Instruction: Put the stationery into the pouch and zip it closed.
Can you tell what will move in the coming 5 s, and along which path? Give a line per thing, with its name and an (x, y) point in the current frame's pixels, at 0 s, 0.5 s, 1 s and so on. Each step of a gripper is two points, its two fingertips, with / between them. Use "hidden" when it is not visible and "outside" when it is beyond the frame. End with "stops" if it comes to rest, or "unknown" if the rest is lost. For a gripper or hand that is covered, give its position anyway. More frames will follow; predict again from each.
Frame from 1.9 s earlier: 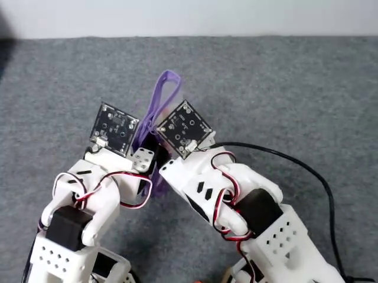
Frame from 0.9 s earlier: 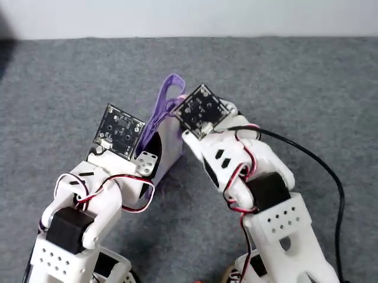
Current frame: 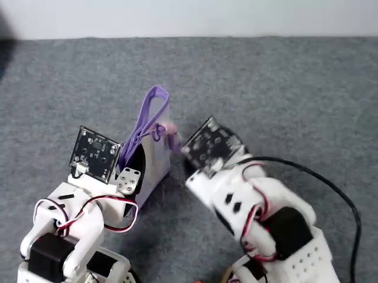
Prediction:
right gripper: (184, 152)/(207, 130) (160, 152)/(181, 133) (146, 152)/(157, 141) (158, 139)/(163, 134) (168, 125)/(172, 121) (173, 116)/(177, 112) (155, 151)/(172, 134) (155, 151)/(171, 136) (167, 136)/(176, 127) (179, 122)/(183, 118) (192, 112)/(197, 109)

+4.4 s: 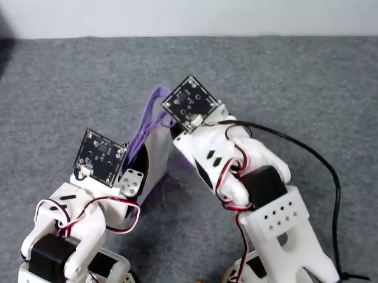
clear pouch with purple zipper: (148, 149) (152, 146) (156, 143) (160, 140) (209, 123) (210, 130) stops
left gripper: (139, 141)/(144, 143) (141, 141)/(145, 143) (142, 141)/(147, 143) (144, 141)/(148, 143) (102, 133)/(133, 137) (79, 144)/(110, 142) (78, 165)/(107, 163) (87, 174)/(112, 171) (104, 183)/(126, 182) (108, 188)/(130, 188) (103, 189)/(125, 186)
right gripper: (177, 124)/(181, 120) (190, 114)/(194, 111) (203, 104)/(208, 101) (216, 94)/(221, 92) (267, 125)/(274, 124) (271, 137)/(288, 138) (273, 156)/(295, 159) (270, 182)/(291, 185) (264, 194)/(283, 194) (262, 199)/(280, 198) (262, 199)/(280, 198)

